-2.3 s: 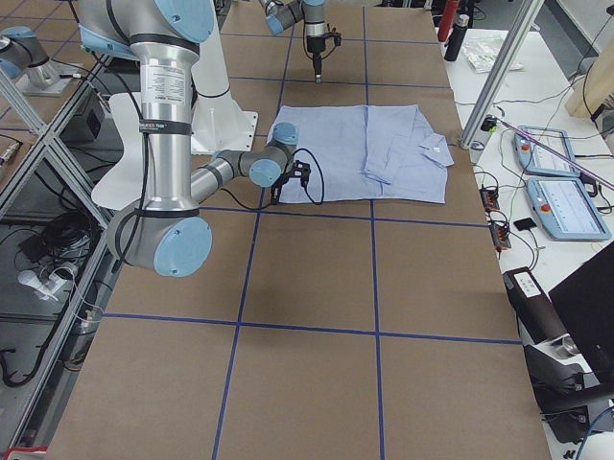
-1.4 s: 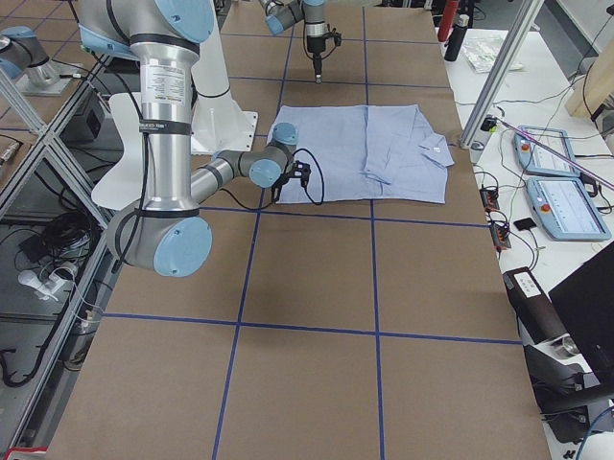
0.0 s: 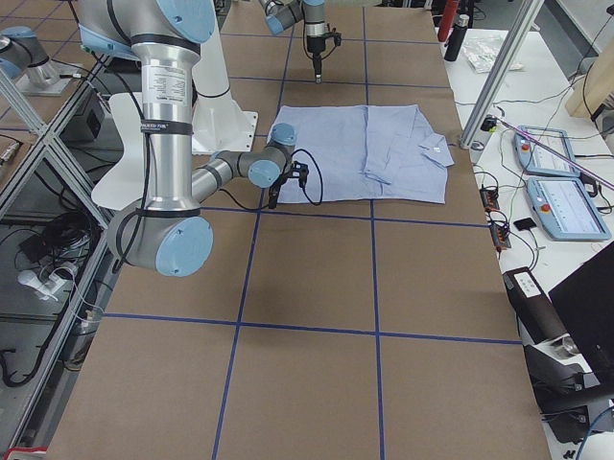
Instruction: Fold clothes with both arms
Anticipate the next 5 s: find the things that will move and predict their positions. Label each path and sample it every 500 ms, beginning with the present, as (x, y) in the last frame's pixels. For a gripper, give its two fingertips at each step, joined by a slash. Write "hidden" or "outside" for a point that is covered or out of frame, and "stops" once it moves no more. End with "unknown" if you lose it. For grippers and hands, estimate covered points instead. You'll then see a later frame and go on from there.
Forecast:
robot's left gripper: (317, 79)/(318, 85) (318, 79)/(318, 85) (318, 79)/(318, 85) (318, 79)/(318, 85) (318, 79)/(318, 85) (318, 79)/(318, 85) (317, 78)/(318, 85) (317, 78)/(318, 85) (315, 81)/(316, 88) (294, 92)/(297, 99) (283, 99)/(287, 108)
robot's right gripper: (273, 190)/(271, 208) (272, 191)/(271, 207) (272, 190)/(270, 207) (274, 192)/(272, 208) (276, 192)/(274, 207) (277, 193)/(275, 206) (277, 196)/(276, 203) (276, 196)/(276, 197) (278, 192)/(278, 193) (282, 185)/(282, 186) (285, 183)/(285, 183)

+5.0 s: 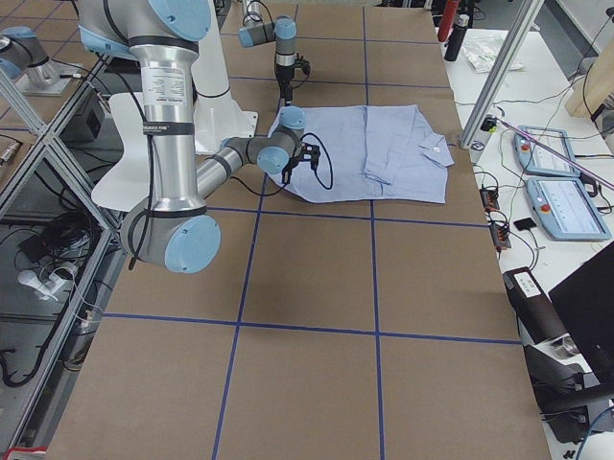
light blue shirt: (359, 154) (359, 154) (359, 154) (359, 154) (359, 154) (357, 151) (355, 147) (340, 143) (329, 141) (322, 141) (332, 142)
robot's left gripper: (283, 99)/(287, 108) (284, 104)/(287, 112) (285, 107)/(287, 111) (286, 108)/(287, 111) (286, 108)/(286, 108) (286, 106)/(286, 106) (282, 94)/(282, 94) (269, 84)/(269, 84) (251, 72)/(251, 72) (261, 70)/(261, 70) (282, 68)/(282, 68)
robot's right gripper: (285, 183)/(285, 183) (287, 182)/(287, 183) (287, 183)/(287, 183) (287, 183)/(287, 183) (287, 183)/(287, 183) (287, 182)/(287, 183) (281, 172)/(281, 172) (262, 157)/(262, 158) (245, 154)/(245, 155) (256, 154)/(256, 155) (286, 156)/(286, 157)

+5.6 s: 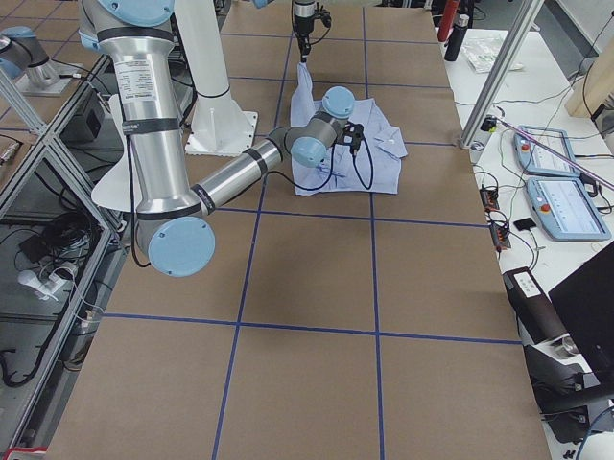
light blue shirt: (344, 144) (349, 143) (353, 143) (356, 143) (359, 143) stops
robot's left gripper: (304, 64)/(304, 64) (322, 69)/(322, 69) (338, 63)/(338, 64) (357, 72)/(357, 72) (371, 71)/(371, 71) (382, 81)/(382, 81) (382, 83)/(382, 83) (381, 84)/(381, 84) (380, 83)/(382, 85) (377, 73)/(385, 80) (369, 59)/(377, 67)
robot's right gripper: (319, 152)/(319, 153) (344, 141)/(344, 142) (367, 139)/(367, 140) (385, 138)/(385, 139) (399, 142)/(399, 143) (403, 155)/(403, 155) (397, 167)/(397, 167) (394, 172)/(394, 173) (397, 169)/(396, 172) (402, 159)/(396, 177) (370, 159)/(363, 180)

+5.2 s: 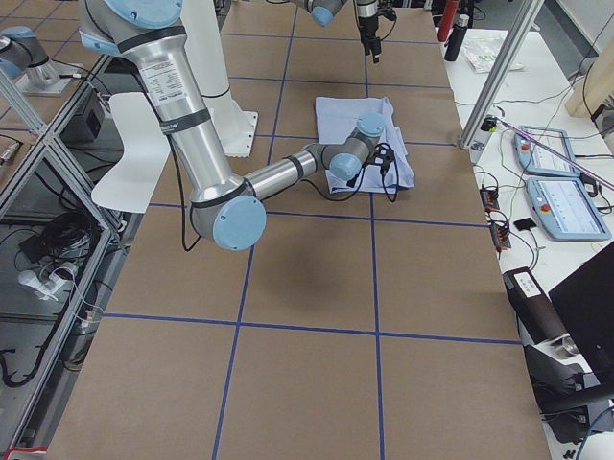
light blue shirt: (362, 146) (362, 146) (362, 146) (362, 146) (357, 150) (338, 168) (324, 173) (310, 176) (297, 179) stops
robot's left gripper: (368, 57)/(375, 64) (366, 54)/(374, 61) (366, 54)/(373, 61) (366, 54)/(373, 61) (366, 54)/(373, 61) (366, 54)/(374, 61) (366, 54)/(374, 60) (363, 53)/(371, 60) (339, 70)/(343, 77) (296, 98)/(301, 106) (297, 115)/(301, 123)
robot's right gripper: (357, 165)/(351, 185) (343, 172)/(337, 192) (337, 175)/(332, 191) (333, 177)/(332, 178) (332, 171)/(332, 171) (294, 169)/(294, 169) (254, 165)/(254, 166) (231, 157)/(231, 164) (261, 137)/(260, 162) (304, 134)/(304, 161) (316, 132)/(317, 159)

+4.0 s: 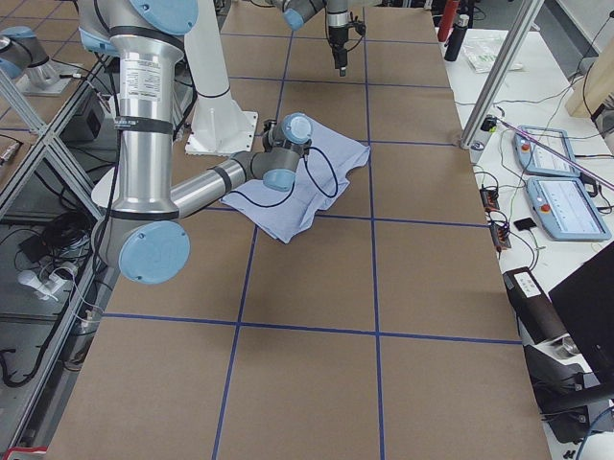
light blue shirt: (296, 179) (296, 179) (296, 179) (296, 179) (296, 179) (297, 179) (298, 179) (301, 176) (321, 160) (338, 154) (351, 152)
robot's left gripper: (337, 71)/(342, 78) (296, 99)/(300, 106) (297, 115)/(301, 123) (299, 118)/(303, 124) (304, 118)/(307, 124) (307, 117)/(311, 123) (308, 120)/(310, 123) (314, 117)/(314, 117) (350, 104)/(350, 104) (390, 110)/(390, 110) (408, 115)/(408, 115)
robot's right gripper: (263, 137)/(262, 161) (305, 134)/(305, 161) (316, 132)/(317, 159) (318, 133)/(318, 160) (318, 134)/(318, 161) (318, 135)/(318, 161) (319, 136)/(319, 163) (321, 137)/(320, 163) (324, 136)/(324, 163) stops

